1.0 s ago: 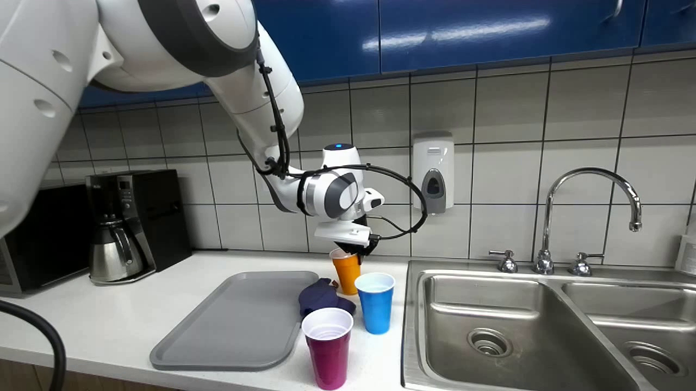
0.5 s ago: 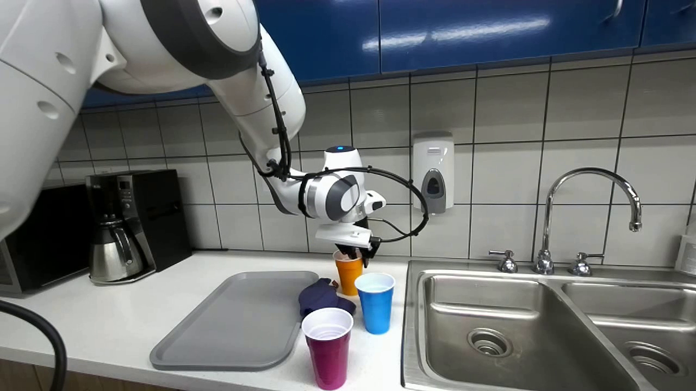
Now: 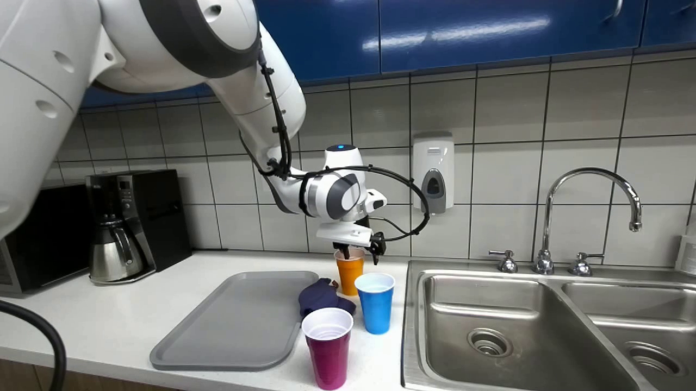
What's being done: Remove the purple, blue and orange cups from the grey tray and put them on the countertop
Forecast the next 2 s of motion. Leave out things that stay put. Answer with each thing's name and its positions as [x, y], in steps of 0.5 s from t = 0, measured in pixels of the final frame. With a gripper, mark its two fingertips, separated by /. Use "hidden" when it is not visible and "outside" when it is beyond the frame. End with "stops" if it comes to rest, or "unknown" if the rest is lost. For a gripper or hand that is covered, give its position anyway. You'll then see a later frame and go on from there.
gripper: [375, 263]/[349, 261] [379, 253]/[350, 251] [373, 241]/[343, 239] [351, 229]/[320, 228] [318, 218]/[285, 218]

